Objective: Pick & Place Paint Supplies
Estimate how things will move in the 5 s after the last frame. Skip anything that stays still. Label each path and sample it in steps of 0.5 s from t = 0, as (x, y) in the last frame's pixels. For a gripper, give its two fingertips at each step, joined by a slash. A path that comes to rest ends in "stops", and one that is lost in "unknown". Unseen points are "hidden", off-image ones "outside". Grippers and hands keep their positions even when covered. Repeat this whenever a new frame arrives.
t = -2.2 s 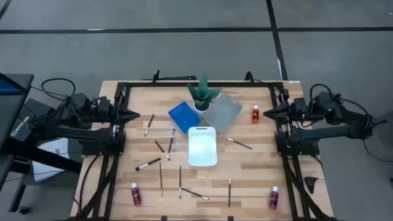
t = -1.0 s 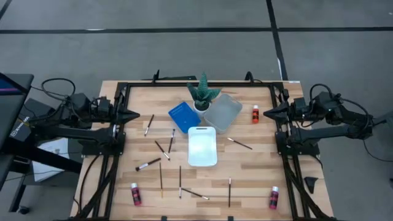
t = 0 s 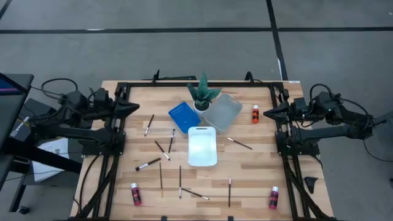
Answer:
orange paint bottle: (255, 114) (255, 114) (255, 114) (255, 114) (255, 114) (255, 114) (255, 114) (254, 115) (252, 115) (251, 120) (244, 129)
robot's left gripper: (142, 105)/(142, 105) (140, 100)/(140, 100) (142, 79)/(142, 79) (140, 77)/(141, 79) (136, 75)/(140, 80) (136, 75)/(141, 80) (136, 75)/(141, 80) (136, 76)/(141, 80) (137, 76)/(142, 80) (141, 78)/(145, 83) (173, 103)/(175, 111)
robot's right gripper: (262, 114)/(262, 114) (262, 114)/(262, 114) (274, 99)/(273, 99) (269, 81)/(269, 80) (262, 91)/(270, 91) (253, 111)/(262, 111) (255, 117)/(262, 119) (254, 118)/(261, 119) (253, 120)/(260, 121) (255, 125)/(259, 125) (245, 143)/(248, 142)

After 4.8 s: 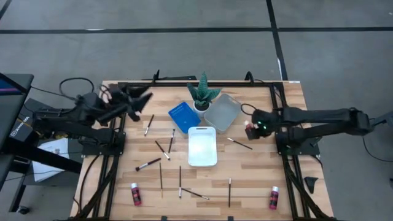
orange paint bottle: (251, 127) (233, 132) (226, 136) (219, 140) (212, 144) (212, 143) (211, 134) (225, 128) (227, 124) (223, 117) (222, 115)
robot's left gripper: (154, 89)/(157, 96) (201, 119)/(202, 128) (212, 136)/(209, 148) (210, 141)/(206, 151) (208, 139)/(205, 146) (208, 139)/(206, 144) (202, 129)/(202, 134) (220, 123)/(220, 128) (222, 121)/(223, 125) (217, 114)/(220, 117) (215, 114)/(218, 117)
robot's right gripper: (251, 138)/(255, 137) (236, 143)/(238, 141) (223, 155)/(224, 152) (218, 156)/(219, 152) (218, 153)/(219, 150) (218, 153)/(218, 149) (235, 148)/(240, 141) (248, 151)/(253, 145) (257, 152)/(262, 147) stops

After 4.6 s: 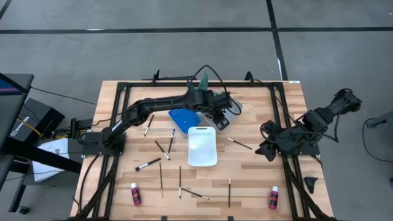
orange paint bottle: (222, 115) (222, 115) (222, 116) (222, 117) (229, 123) (236, 129) (243, 136) (249, 132) stops
gray plastic bin: (223, 112) (223, 112) (223, 112) (223, 112) (230, 116) (237, 120) (244, 124) (247, 125) stops
white plastic bin: (202, 146) (202, 146) (202, 146) (202, 146) (203, 150) (204, 154) (205, 158) (194, 184) stops
plant in white pot: (203, 98) (203, 99) (203, 99) (203, 99) (209, 105) (216, 110) (222, 115) (220, 118) stops
thin paintbrush: (240, 144) (240, 144) (240, 144) (240, 144) (247, 146) (253, 149) (260, 152) stops
thin paintbrush: (195, 193) (195, 193) (195, 193) (195, 193) (195, 193) (195, 193) (195, 193) (189, 214) stops
robot's left gripper: (217, 113)/(220, 116) (215, 114)/(218, 118) (216, 119)/(218, 122) (215, 119)/(218, 122) (215, 118)/(219, 123) (222, 113)/(226, 118) (230, 91)/(233, 97) (227, 84)/(230, 91) (220, 91)/(222, 98) (211, 91)/(213, 96) (215, 97)/(218, 102)
robot's right gripper: (256, 152)/(260, 146) (255, 152)/(259, 146) (254, 152)/(258, 146) (255, 152)/(259, 146) (255, 152)/(259, 146) (255, 152)/(259, 146) (255, 148)/(259, 143) (254, 145)/(258, 140) stops

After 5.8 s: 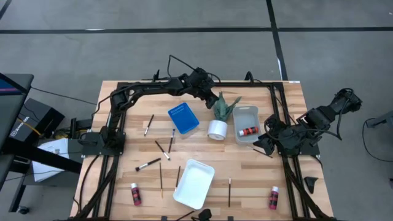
white plastic bin: (194, 184) (194, 184) (194, 184) (194, 184) (194, 184) (194, 184) (194, 184) (199, 168) (206, 144) (208, 135) (208, 133)
plant in white pot: (220, 118) (219, 107) (218, 96) (217, 93) stops
robot's left gripper: (219, 99)/(219, 99) (220, 84)/(220, 84) (221, 95)/(221, 95) (213, 98)/(213, 98) (206, 92)/(207, 95) (192, 129)/(191, 132) (196, 167)/(196, 167) (204, 157)/(204, 157) (209, 121)/(209, 121) (207, 113)/(207, 113) (207, 99)/(207, 99)

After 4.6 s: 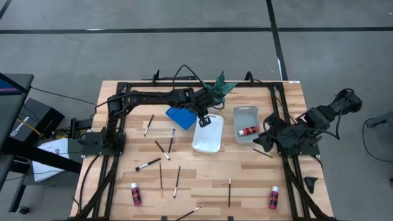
robot's left gripper: (207, 112)/(207, 112) (207, 93)/(207, 93) (202, 84)/(206, 86) (202, 82)/(203, 83) (201, 82)/(201, 82) (199, 82)/(199, 82) (197, 82)/(199, 83) (193, 81)/(198, 83) (200, 83)/(204, 84) (201, 82)/(201, 82) (198, 81)/(198, 81)

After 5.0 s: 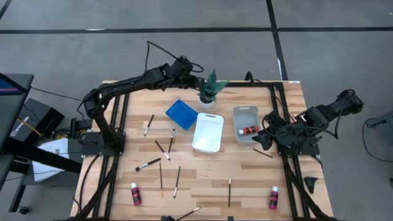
robot's left gripper: (198, 81)/(198, 81) (198, 83)/(198, 83) (186, 87)/(189, 89) (203, 123)/(204, 123) (205, 122)/(205, 122) (201, 112)/(201, 112) (196, 110)/(196, 110) (199, 108)/(199, 108) (226, 125)/(226, 125) (243, 134)/(243, 134) (242, 137)/(242, 137)
robot's right gripper: (253, 138)/(258, 133) (253, 138)/(258, 133) (252, 138)/(258, 134) (252, 138)/(258, 134) (253, 139)/(258, 134) (253, 140)/(258, 134) (253, 140)/(258, 134) (253, 139)/(258, 134) (257, 136)/(264, 131) (262, 135)/(267, 132) (262, 136)/(267, 133)

